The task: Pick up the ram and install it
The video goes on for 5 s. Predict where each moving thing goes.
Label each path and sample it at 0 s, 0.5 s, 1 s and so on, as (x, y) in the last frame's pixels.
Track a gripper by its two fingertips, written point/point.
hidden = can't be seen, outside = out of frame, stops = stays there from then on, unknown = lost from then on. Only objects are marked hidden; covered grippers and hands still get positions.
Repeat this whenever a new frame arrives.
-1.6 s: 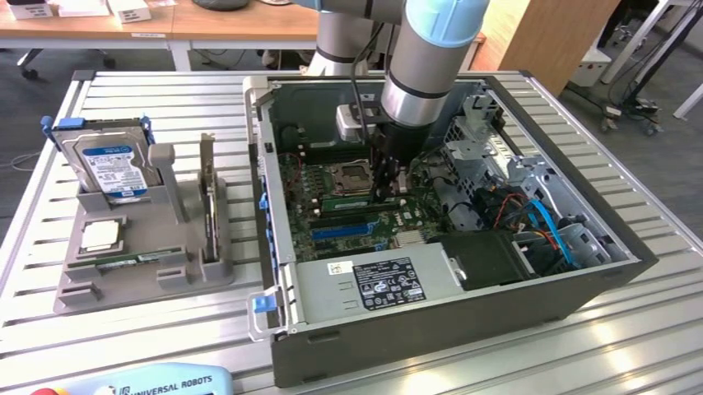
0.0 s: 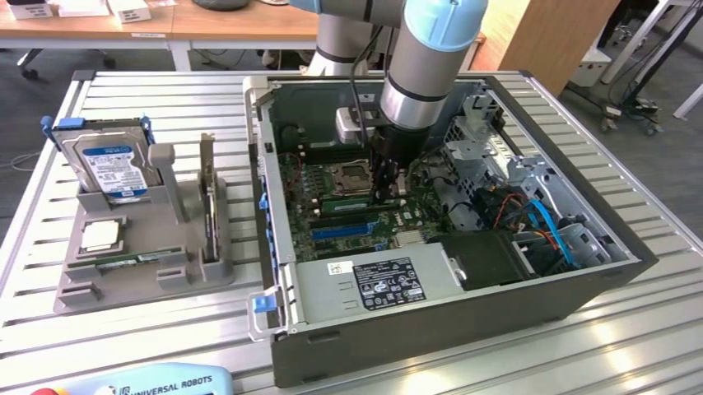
gripper: (376, 201)/(376, 201) (375, 201)/(376, 202) (375, 199)/(376, 203) (376, 196)/(377, 200) (377, 189)/(379, 193) (379, 183)/(380, 187) stops

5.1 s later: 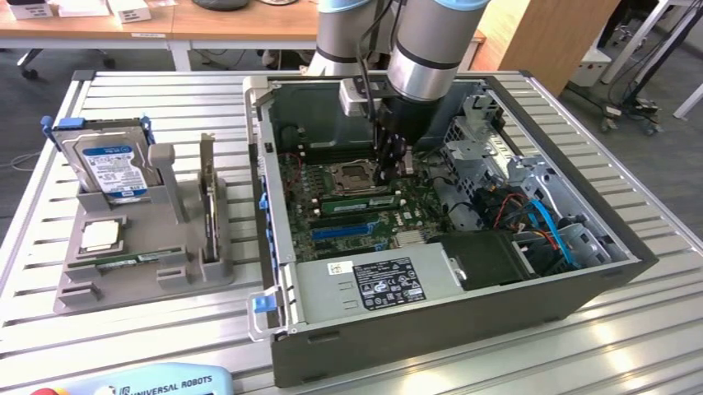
gripper: (380, 183)/(380, 183) (383, 183)/(383, 183) (389, 182)/(389, 182) (396, 181)/(396, 182) (401, 181)/(401, 181) (402, 181)/(402, 181) (401, 182)/(401, 182) (400, 185)/(400, 185) stops

